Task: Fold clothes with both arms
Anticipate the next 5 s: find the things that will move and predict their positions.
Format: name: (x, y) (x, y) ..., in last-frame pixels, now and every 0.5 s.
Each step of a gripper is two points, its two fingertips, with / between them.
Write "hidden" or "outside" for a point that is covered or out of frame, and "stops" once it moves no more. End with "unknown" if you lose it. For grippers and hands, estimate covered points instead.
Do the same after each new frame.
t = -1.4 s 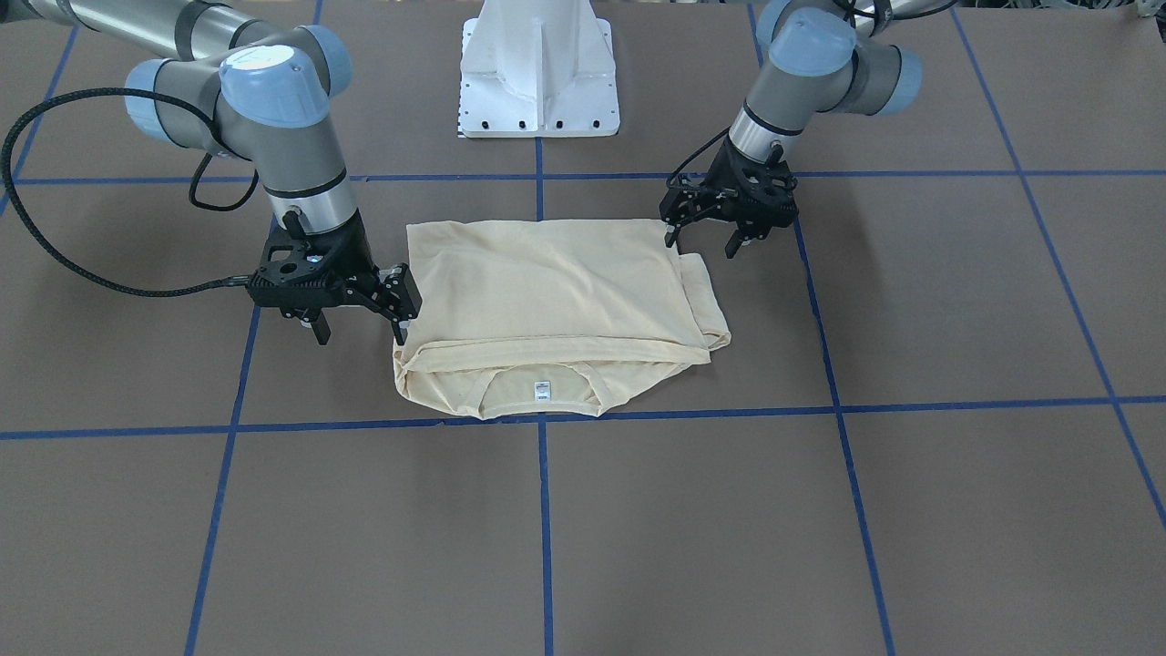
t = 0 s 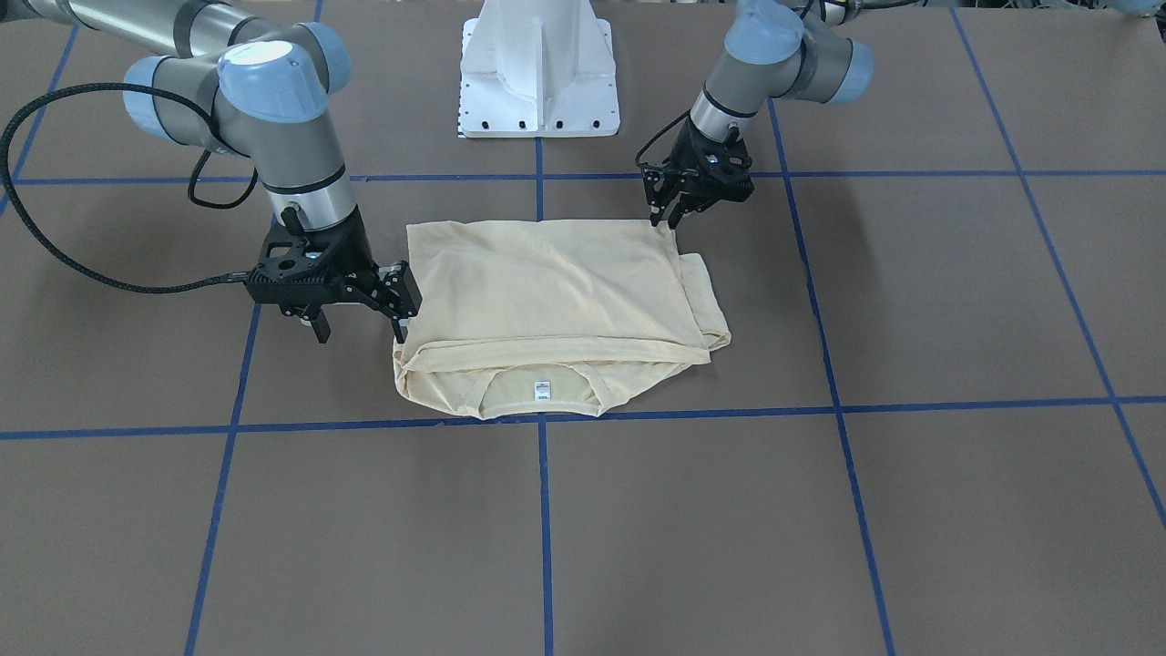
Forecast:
cream T-shirt: (552, 313) (552, 313) (552, 314) (588, 358) (624, 402) (641, 422) (651, 434) stops
robot's left gripper: (671, 227)/(650, 224) (665, 228)/(665, 228) (703, 262)/(702, 261) (773, 359)/(773, 359) (758, 511)/(758, 511) (748, 563)/(748, 563) (828, 582)/(796, 576) (876, 560)/(796, 541) stops
robot's right gripper: (401, 341)/(330, 340) (401, 341)/(330, 340) (402, 341)/(331, 340) (404, 338)/(334, 337) (409, 337)/(339, 336) (415, 335)/(345, 335) (441, 335)/(372, 334) (524, 357)/(461, 346) (557, 352)/(506, 340) (556, 352)/(524, 345) (553, 345)/(533, 341)

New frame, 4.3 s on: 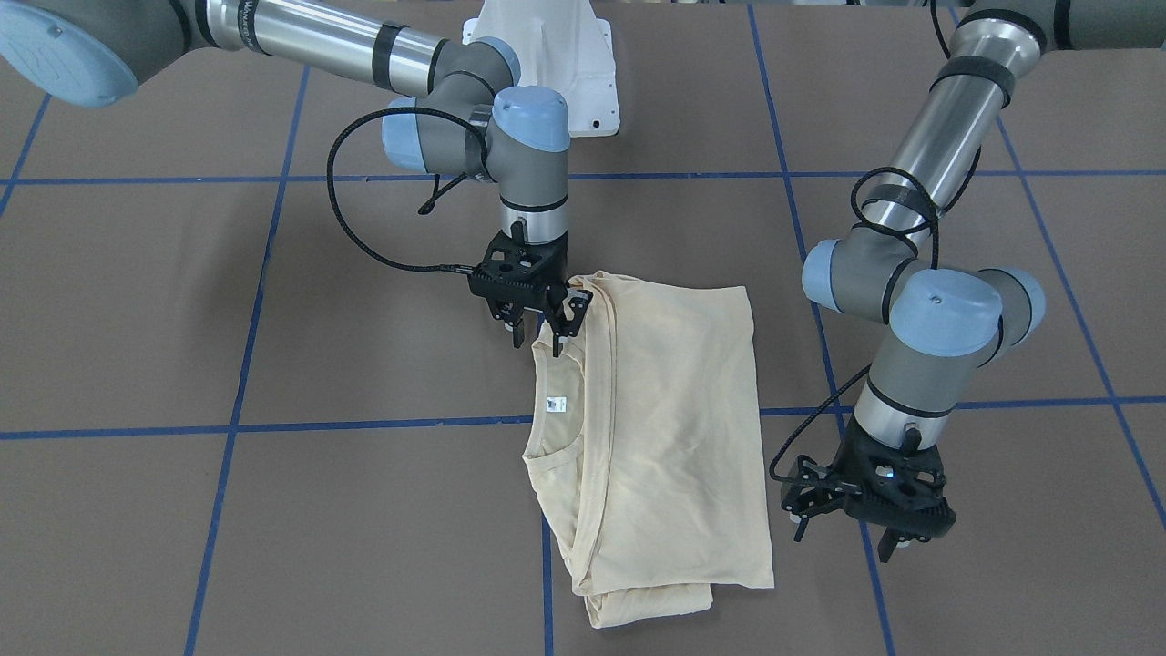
cream T-shirt: (656, 441) (656, 441) (650, 437) (627, 424) (605, 410) (587, 399) (587, 399) (587, 399) (587, 399) (582, 395) (578, 390)
robot's left gripper: (876, 557)/(797, 537) (876, 557)/(797, 537) (876, 557)/(797, 537) (871, 554)/(792, 534) (863, 545)/(785, 525) stops
robot's right gripper: (556, 354)/(520, 346) (555, 347)/(530, 342) (543, 342)/(541, 342) (501, 324)/(500, 324) (470, 303)/(466, 302) (509, 291)/(471, 292) (533, 272)/(477, 283) (527, 265)/(497, 273) (527, 256)/(502, 264) (511, 263)/(510, 263) (477, 254)/(476, 254)

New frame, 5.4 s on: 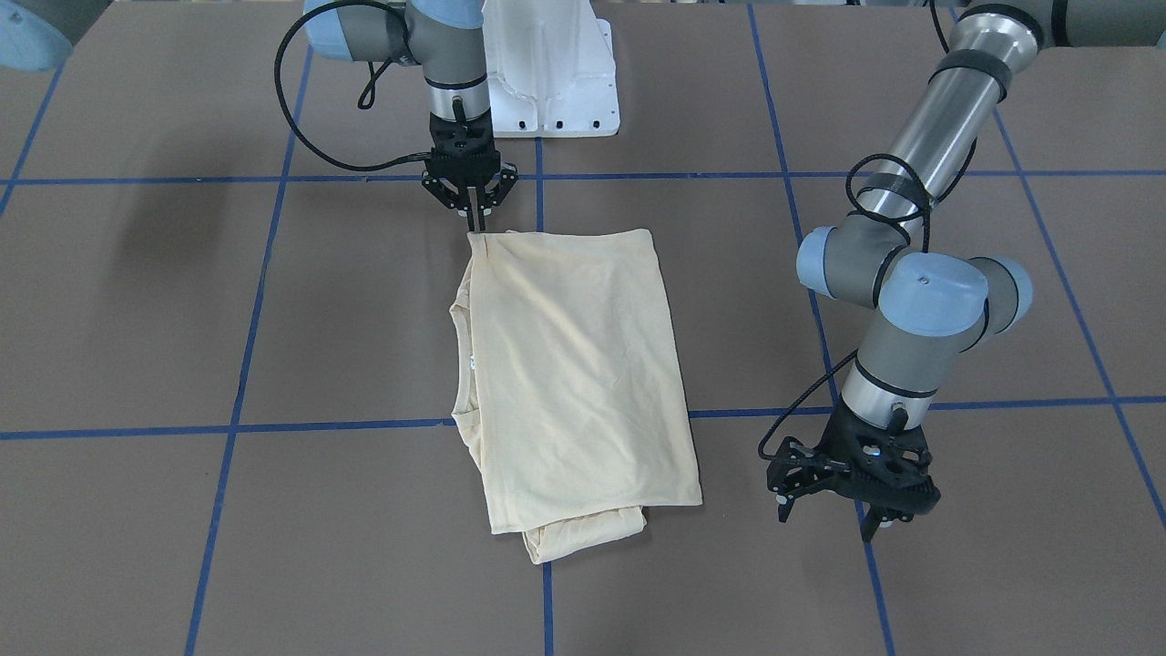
robot's left gripper: (858, 537)/(782, 518) (833, 515)/(760, 494) (782, 408)/(718, 388) (693, 286)/(637, 271) (668, 241)/(619, 232) (655, 241)/(618, 235) (651, 245)/(615, 239) (644, 244)/(618, 239) (635, 244)/(633, 243) stops
robot's right gripper: (482, 229)/(473, 229) (497, 245)/(447, 247) (460, 283)/(391, 290) (404, 296)/(337, 308) (396, 297)/(329, 309) (397, 297)/(330, 309) (398, 297)/(331, 309) (400, 296)/(333, 309) (401, 296)/(334, 309) (420, 296)/(355, 303) (488, 307)/(434, 304)

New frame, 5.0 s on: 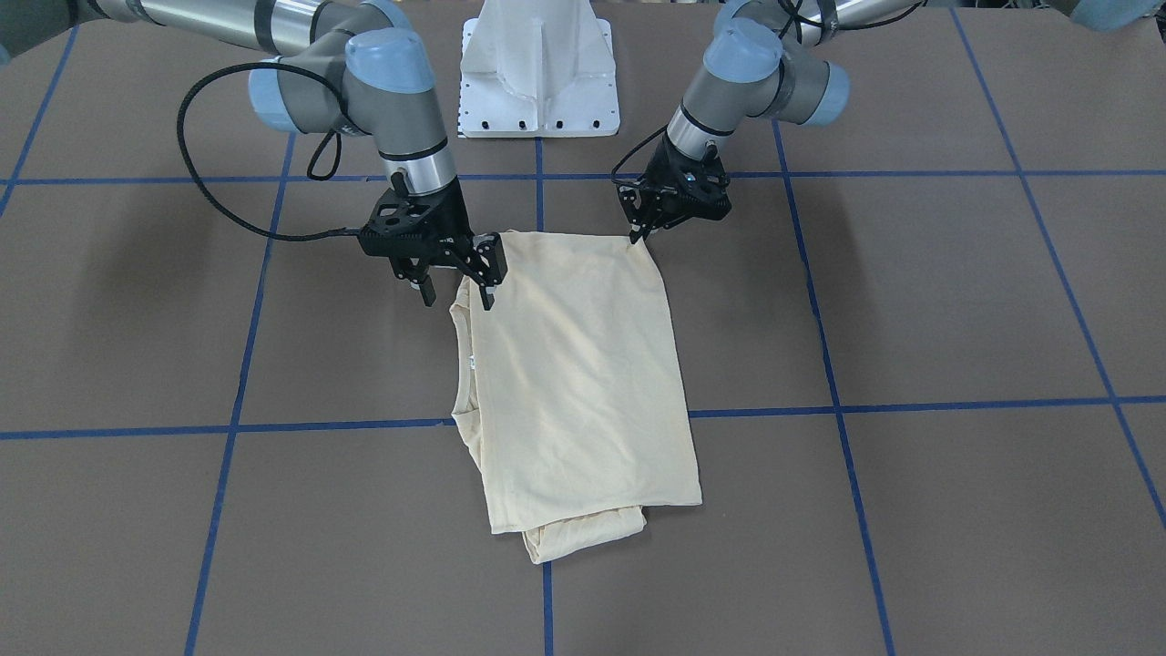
cream T-shirt: (574, 386) (574, 386) (574, 386) (574, 386) (574, 386) (574, 386) (574, 386) (574, 386) (572, 384) (568, 371) (553, 309)
robot's left gripper: (634, 243)/(633, 243) (633, 243)/(631, 243) (633, 243)/(631, 243) (633, 243)/(631, 243) (633, 243)/(631, 243) (633, 243)/(631, 243) (632, 243)/(630, 243) (631, 243)/(630, 242) (631, 243)/(629, 242) (622, 223)/(621, 222) (626, 149)/(624, 149)
robot's right gripper: (487, 307)/(433, 303) (499, 306)/(453, 301) (497, 299)/(457, 294) (490, 297)/(469, 294) (486, 296)/(463, 293) (483, 289)/(462, 287) (478, 287)/(465, 286) (475, 287)/(462, 286) (470, 286)/(468, 286) (472, 254)/(471, 254) (464, 163)/(463, 163)

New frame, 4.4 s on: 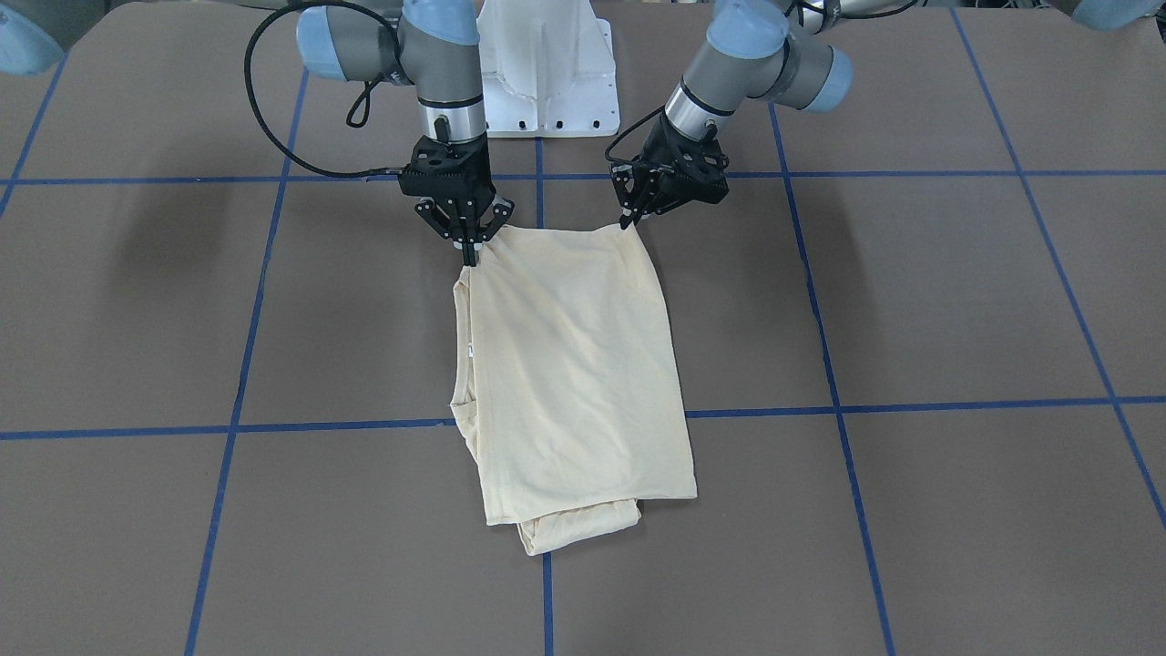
cream T-shirt: (570, 381) (556, 319) (541, 257) (534, 294) (534, 324) (535, 333) stops
robot's left gripper: (624, 229)/(623, 229) (624, 163)/(623, 163) (621, 123)/(619, 123) (616, 208)/(614, 207) (632, 282)/(630, 282) (648, 334)/(645, 334) (661, 346)/(629, 345) (693, 343)/(627, 333) stops
robot's right gripper: (473, 264)/(472, 264) (466, 175)/(465, 175) (454, 154)/(452, 154) (434, 222)/(433, 222) (429, 286)/(427, 286) (430, 328)/(429, 328) (474, 353)/(440, 350) (516, 320)/(448, 318) (518, 301)/(468, 307) (510, 317)/(482, 321) (483, 347)/(483, 347)

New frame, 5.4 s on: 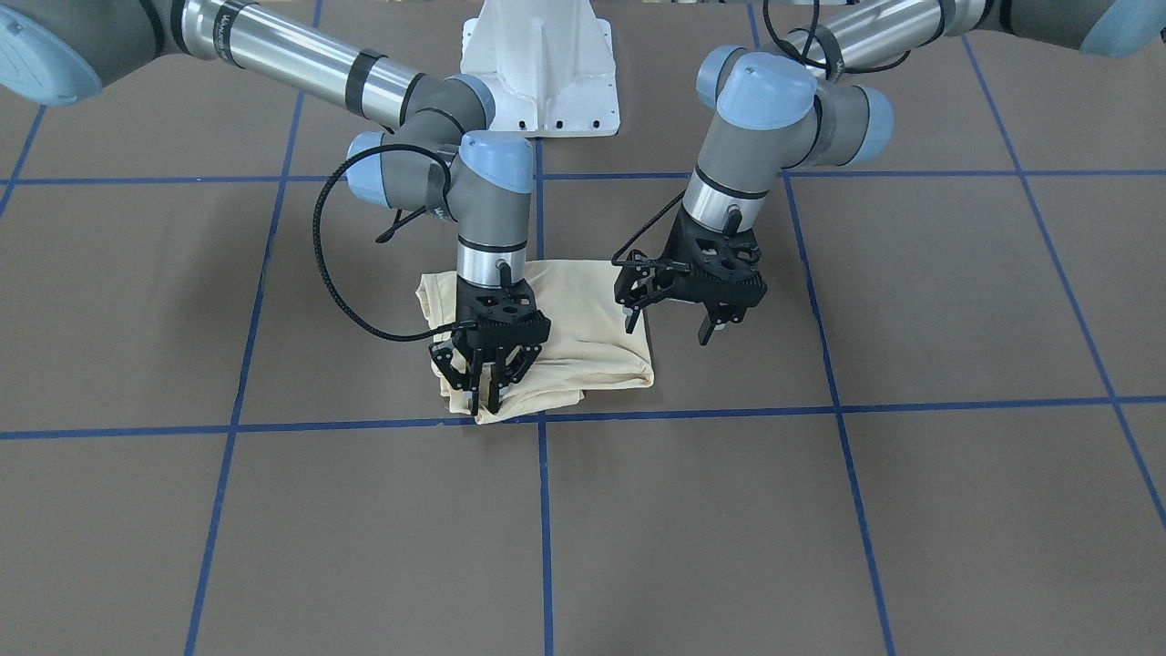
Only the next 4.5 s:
robot's left gripper: (697, 343)/(629, 331) (696, 338)/(628, 326) (740, 291)/(669, 272) (905, 252)/(824, 232) outside/(1089, 211) outside outside outside outside outside
robot's right gripper: (486, 410)/(478, 411) (527, 419)/(464, 431) (429, 401)/(350, 410) (172, 313)/(78, 329) outside outside outside stops

